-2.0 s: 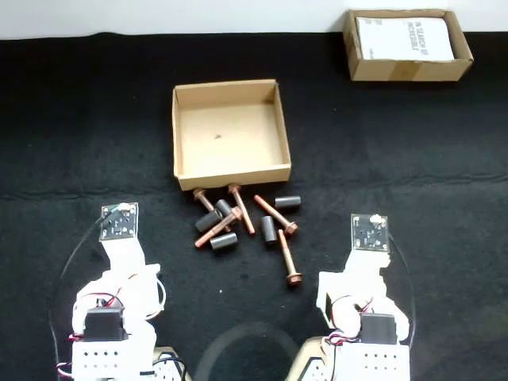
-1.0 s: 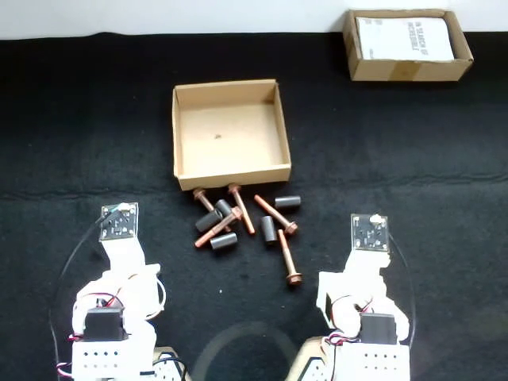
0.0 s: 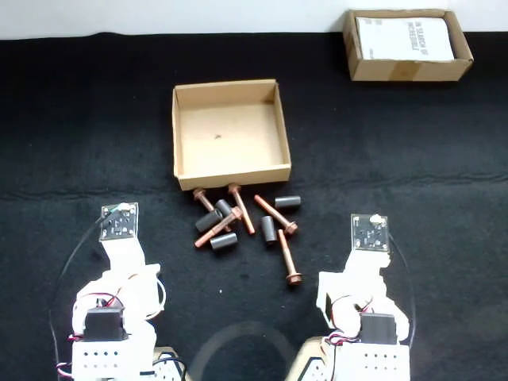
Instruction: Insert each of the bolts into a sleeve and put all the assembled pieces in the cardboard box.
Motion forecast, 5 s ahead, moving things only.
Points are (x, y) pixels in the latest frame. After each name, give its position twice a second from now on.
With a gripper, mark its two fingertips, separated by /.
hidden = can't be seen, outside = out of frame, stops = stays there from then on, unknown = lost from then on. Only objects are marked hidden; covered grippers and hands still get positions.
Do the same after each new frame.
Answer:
left gripper: (140, 268)/(146, 268) (140, 268)/(146, 268) (140, 268)/(146, 268) (142, 267)/(148, 267) (147, 217)/(153, 217) (146, 214)/(152, 214) (125, 211)/(132, 212) (125, 209)/(133, 211) (129, 217)/(137, 218) (130, 211)/(137, 211) (130, 191)/(137, 191)
right gripper: (343, 276)/(349, 277) (343, 276)/(349, 277) (343, 276)/(349, 277) (343, 276)/(349, 277) (343, 276)/(349, 277) (343, 276)/(349, 277) (343, 276)/(349, 277) (343, 276)/(349, 277) (349, 240)/(368, 239) (342, 214)/(366, 207) (324, 210)/(341, 194)

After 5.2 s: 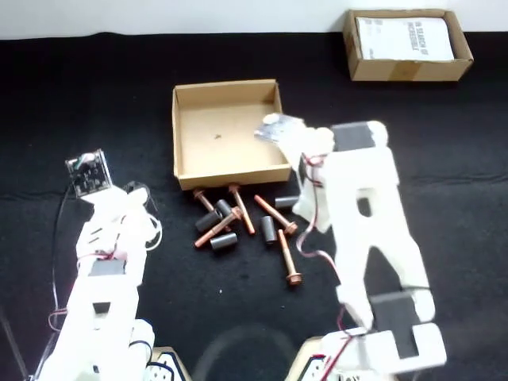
black sleeve: (287, 202) (287, 202) (287, 202) hidden hidden hidden hidden (489, 161) hidden hidden hidden
left gripper: (129, 183)/(136, 183) (127, 179)/(133, 177) (127, 179)/(133, 177) (127, 179)/(133, 177) (127, 179)/(133, 177) (127, 179)/(133, 177) (136, 189)/(142, 188) (140, 202)/(147, 201) (194, 187)/(204, 196) (234, 190)/(236, 206) (268, 200)/(260, 221)
right gripper: (317, 209)/(331, 189) (298, 209)/(308, 186) (287, 208)/(298, 184) (284, 213)/(292, 191) (289, 209)/(294, 192) (291, 196)/(295, 182) (339, 110)/(353, 98) (453, 151)/(475, 145) (502, 239)/(506, 250) (506, 282)/(506, 298) (506, 313)/(506, 330)

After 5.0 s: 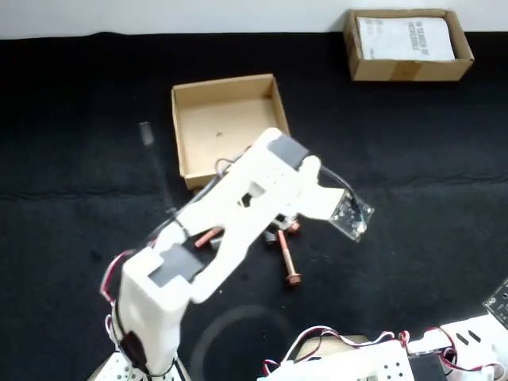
black sleeve: hidden hidden hidden (503, 290) (415, 210) (306, 190) (301, 192) (296, 193) (291, 194) hidden (293, 193)
copper bolt: (279, 214) (279, 214) hidden hidden (327, 110) (228, 64) (253, 96) (278, 128) (298, 157) (295, 177) (294, 197)
left gripper: (268, 200)/(260, 221) (282, 204)/(269, 222) (282, 207)/(277, 215) (294, 152)/(298, 160) (318, 107)/(330, 112) (217, 48)/(237, 48) (244, 79)/(263, 82) (271, 110)/(289, 115) (292, 138)/(310, 145) (286, 159)/(310, 170) (256, 189)/(302, 219)
right gripper: (506, 313)/(506, 330) (506, 310)/(506, 327) (506, 306)/(506, 322) (494, 281)/(506, 296) (401, 205)/(425, 214) (293, 189)/(316, 191) (288, 191)/(310, 193) (282, 193)/(304, 195) (278, 195)/(299, 197) (278, 196)/(299, 199) (280, 189)/(300, 191)

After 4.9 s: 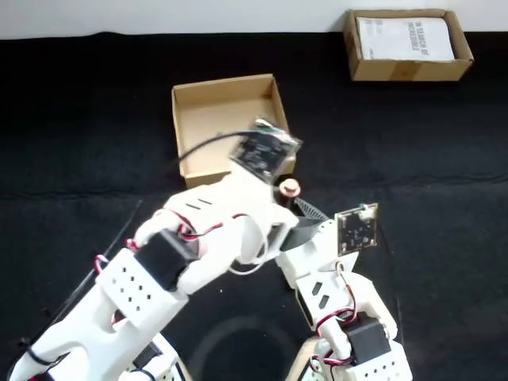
black sleeve: (291, 200) (304, 166) (312, 145) hidden hidden hidden hidden (240, 172) stops
copper bolt: (291, 205) (305, 168) (313, 146) hidden hidden hidden hidden (247, 174) stops
left gripper: (272, 187)/(323, 221) (193, 197)/(218, 210) (127, 209)/(135, 209) (78, 225)/(86, 223) (64, 233)/(74, 230) stops
right gripper: (277, 196)/(297, 198) (290, 163)/(313, 163) (287, 147)/(307, 143) (259, 156)/(270, 144) (248, 172)/(255, 157) (245, 174)/(254, 154) (251, 175)/(271, 161) (257, 223)/(280, 213) (263, 229)/(282, 223) (272, 207)/(289, 202) (281, 185)/(297, 180)

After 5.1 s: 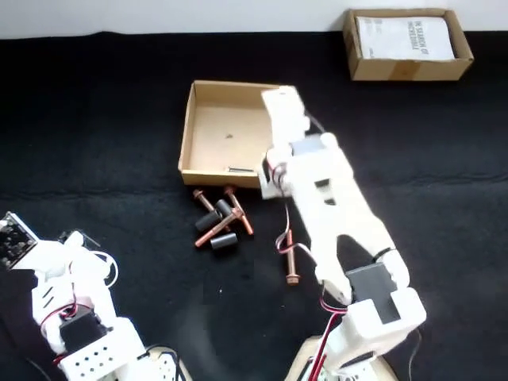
black sleeve: hidden hidden (424, 225) (479, 262) hidden hidden hidden hidden hidden hidden hidden
left gripper: (64, 233)/(74, 230) (74, 242)/(82, 240) (99, 251)/(106, 251) (136, 246)/(143, 250) (189, 227)/(190, 238) (256, 225)/(250, 243) (278, 232)/(265, 251) (296, 241)/(279, 257) (296, 254)/(287, 259) (315, 235)/(308, 242) (310, 194)/(310, 203)
right gripper: (283, 181)/(298, 176) (338, 190)/(361, 192) (411, 217)/(436, 226) (486, 275)/(498, 291) (506, 324)/(506, 343) (506, 340)/(506, 357) (506, 340)/(506, 357) (506, 339)/(506, 356) (506, 334)/(506, 352) (506, 299)/(506, 317) (474, 235)/(484, 249)

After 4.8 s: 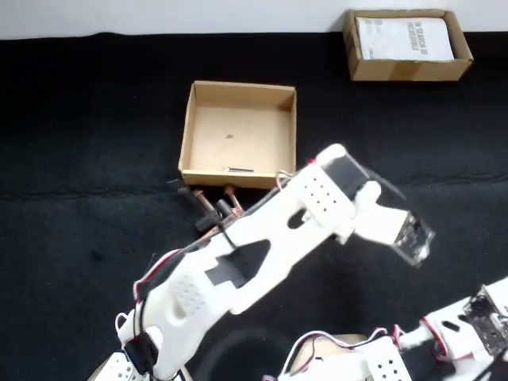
black sleeve: hidden (435, 181) (313, 208) (287, 227) (291, 208) (289, 207) (287, 206) (287, 206) (289, 202) (298, 195) (294, 138)
copper bolt: hidden hidden (189, 181) hidden (265, 167) (272, 163) (287, 159) (286, 170) (291, 199) (299, 194) (294, 137)
left gripper: (326, 224)/(321, 233) (286, 148)/(293, 160) (179, 171)/(197, 179) (229, 171)/(245, 179) (248, 153)/(266, 159) (258, 146)/(278, 150) (275, 143)/(295, 147) (274, 153)/(293, 159) (263, 180)/(312, 208) (228, 209)/(276, 254) (144, 202)/(150, 204)
right gripper: (506, 278)/(506, 297) (422, 171)/(448, 178) (301, 204)/(323, 202) (274, 225)/(296, 220) (278, 204)/(300, 200) (277, 203)/(298, 199) (275, 204)/(295, 198) (275, 204)/(295, 198) (276, 202)/(297, 198) (285, 188)/(309, 183) (280, 133)/(304, 123)

